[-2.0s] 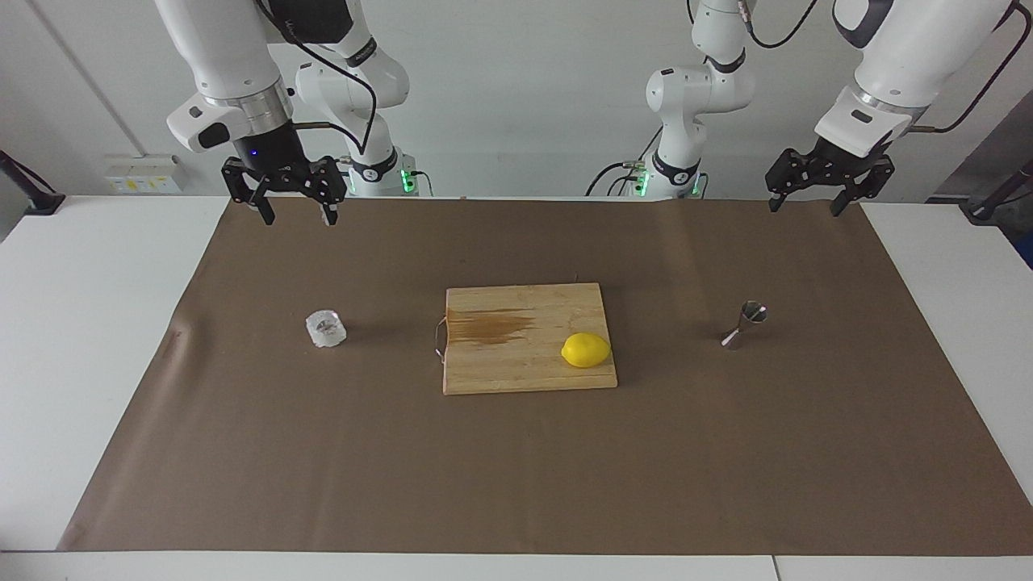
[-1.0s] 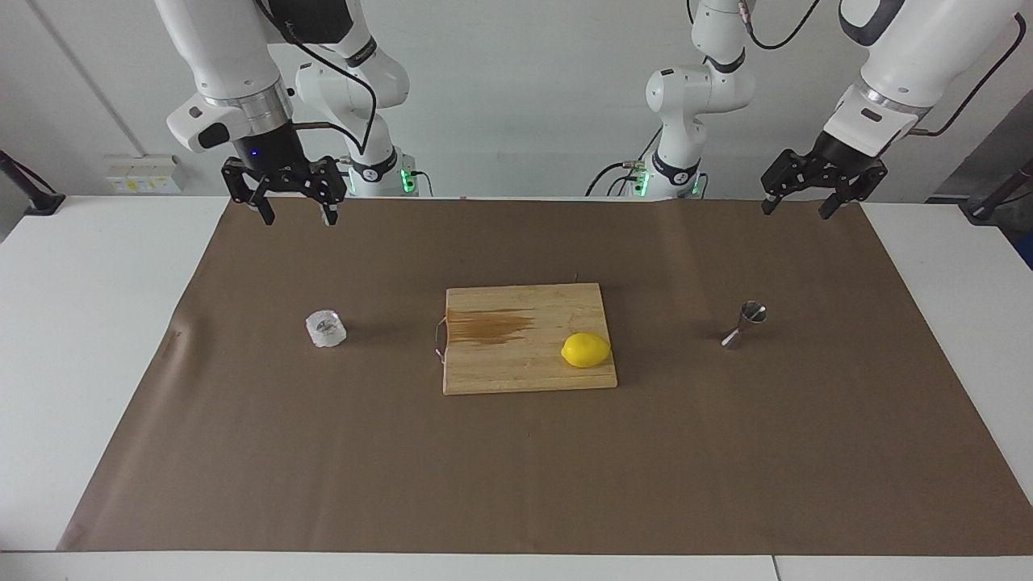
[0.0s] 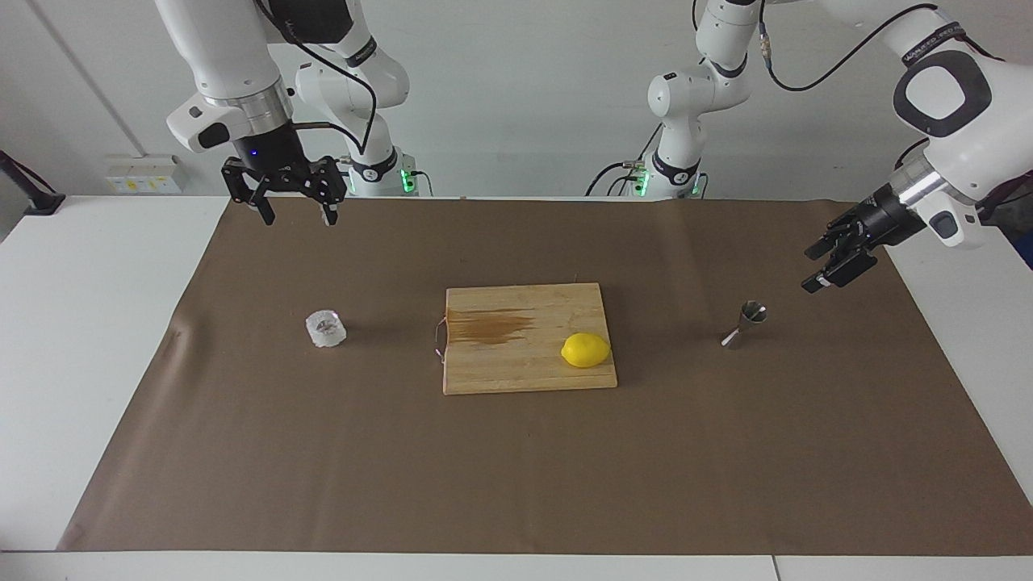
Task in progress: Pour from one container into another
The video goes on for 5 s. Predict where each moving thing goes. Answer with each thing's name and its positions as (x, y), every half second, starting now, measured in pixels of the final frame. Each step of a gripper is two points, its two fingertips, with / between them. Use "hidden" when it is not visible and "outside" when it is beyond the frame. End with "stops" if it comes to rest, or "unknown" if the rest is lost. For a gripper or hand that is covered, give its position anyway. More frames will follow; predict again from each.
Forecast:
metal jigger: (744, 324) (744, 324) (744, 324) (744, 324) (744, 324) (744, 324) (744, 324) (744, 324) (744, 324) (738, 325) (704, 325)
robot's left gripper: (811, 287)/(812, 257) (815, 319)/(787, 280) (792, 334)/(759, 297) (779, 335)/(746, 300) (777, 335)/(745, 300) (775, 334)/(743, 299) (769, 334)/(739, 300) (768, 333)/(740, 302) (759, 329)/(742, 310) (762, 330)/(745, 311) (727, 327)/(710, 304)

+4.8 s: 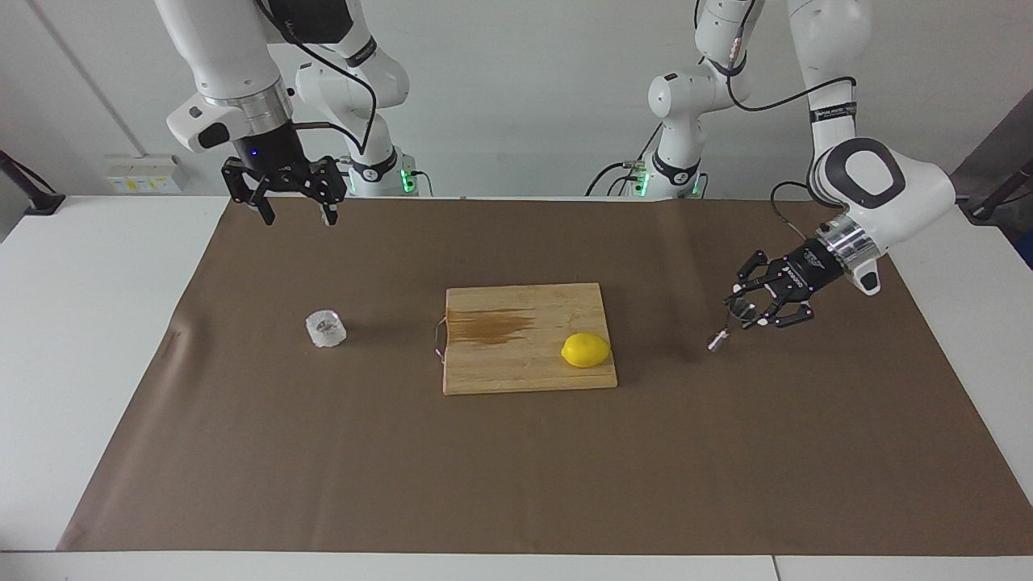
metal jigger: (730, 326) (661, 324) (546, 331) (497, 321) (489, 324) stops
robot's left gripper: (748, 328)/(731, 306) (677, 331)/(661, 308) (538, 336)/(520, 316) (498, 323)/(481, 305) (491, 327)/(474, 311) (501, 330)/(472, 303) (547, 328)/(512, 292) (604, 343)/(575, 304) (661, 349)/(645, 314) (679, 339)/(709, 318) (752, 326)/(798, 320)
robot's right gripper: (274, 221)/(332, 221) (274, 221)/(332, 221) (274, 221)/(332, 221) (274, 221)/(332, 221) (276, 217)/(334, 217) (265, 217)/(322, 219) (251, 230)/(308, 223) (264, 257)/(307, 228) (291, 293)/(309, 255) (303, 332)/(311, 296) (314, 341)/(322, 306)

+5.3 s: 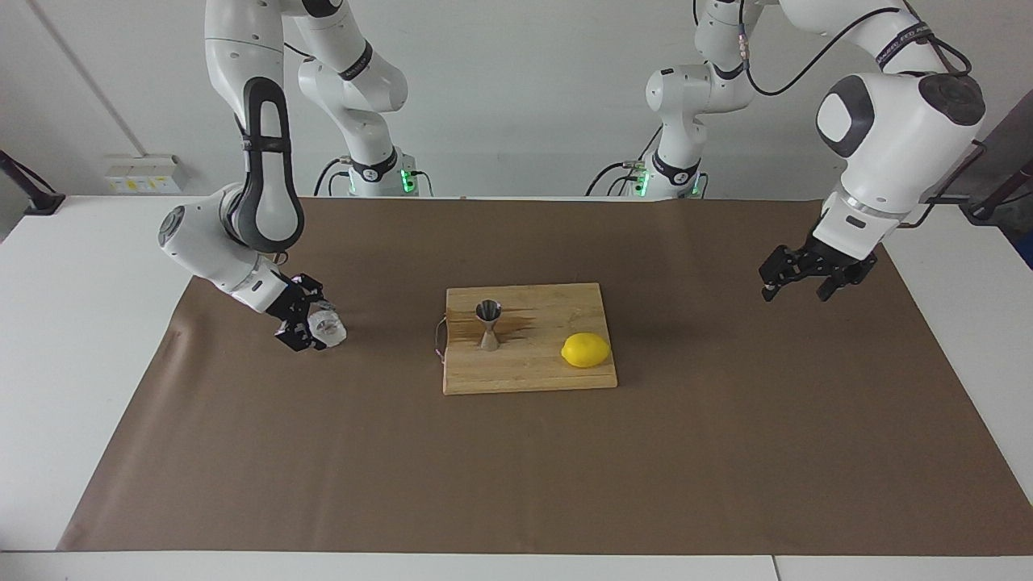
small clear glass cup: (326, 328) (328, 326) (332, 329) (365, 320) (400, 314) (437, 311) (456, 315) (460, 314) (457, 310) (460, 307) (464, 305)
robot's left gripper: (771, 298)/(822, 297) (770, 243)/(825, 243) (767, 232)/(823, 233) (763, 224)/(817, 226) stops
robot's right gripper: (325, 347)/(332, 312) (331, 344)/(336, 322) (335, 347)/(341, 328) (361, 338)/(368, 318) (401, 333)/(410, 312) (429, 329)/(438, 309) (454, 333)/(457, 313) (457, 328)/(457, 308) (454, 327)/(452, 308) (461, 324)/(456, 306) (463, 323)/(457, 306)

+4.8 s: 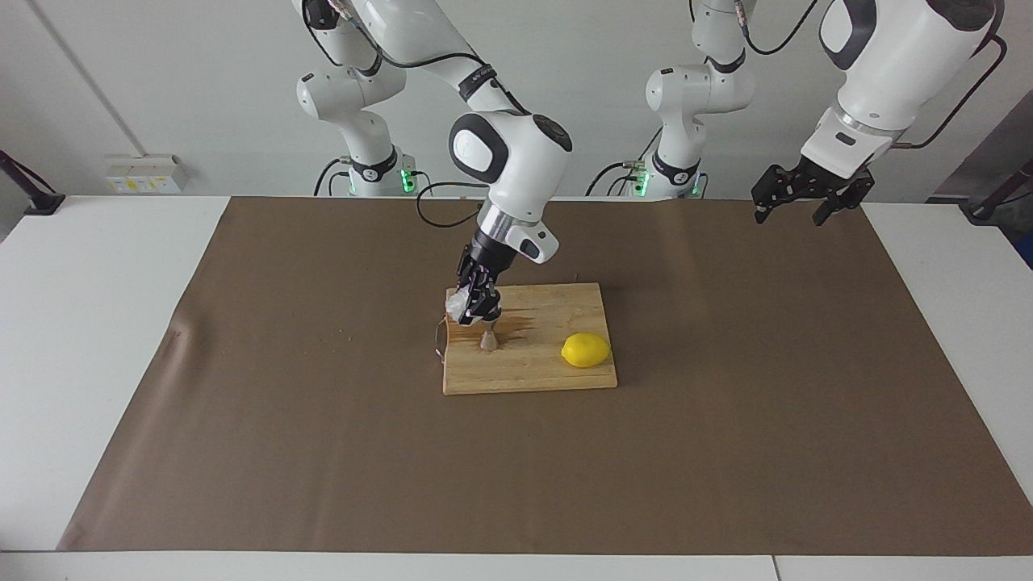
small clear glass cup: (465, 305) (463, 305) (462, 301) (461, 299) (456, 298) (460, 298) (448, 304) (425, 312) (398, 321) (361, 328) (329, 327)
robot's right gripper: (465, 323)/(459, 305) (463, 323)/(456, 306) (464, 315)/(457, 298) (462, 315)/(456, 298) (454, 316)/(451, 297) (458, 313)/(457, 295) (443, 322)/(445, 302) (421, 328)/(424, 307) (395, 340)/(399, 318) (364, 350)/(368, 329) (329, 344)/(333, 324)

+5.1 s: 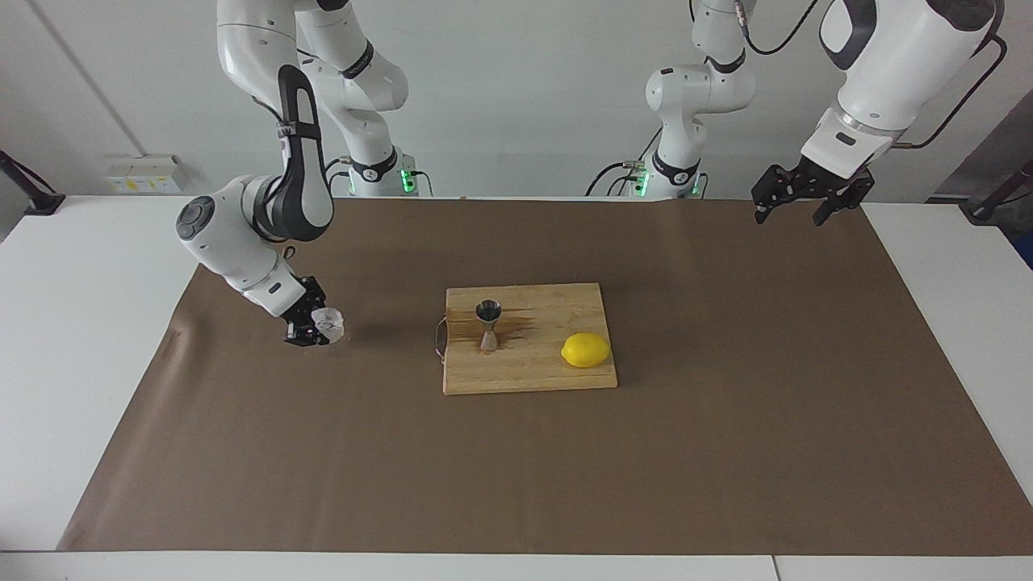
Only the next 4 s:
robot's right gripper: (326, 343)/(330, 323) (320, 343)/(326, 316) (307, 344)/(319, 307) (276, 343)/(299, 305) (272, 344)/(314, 310) (252, 335)/(309, 317) (258, 294)/(314, 291) (254, 233)/(310, 237) (255, 234)/(312, 239)

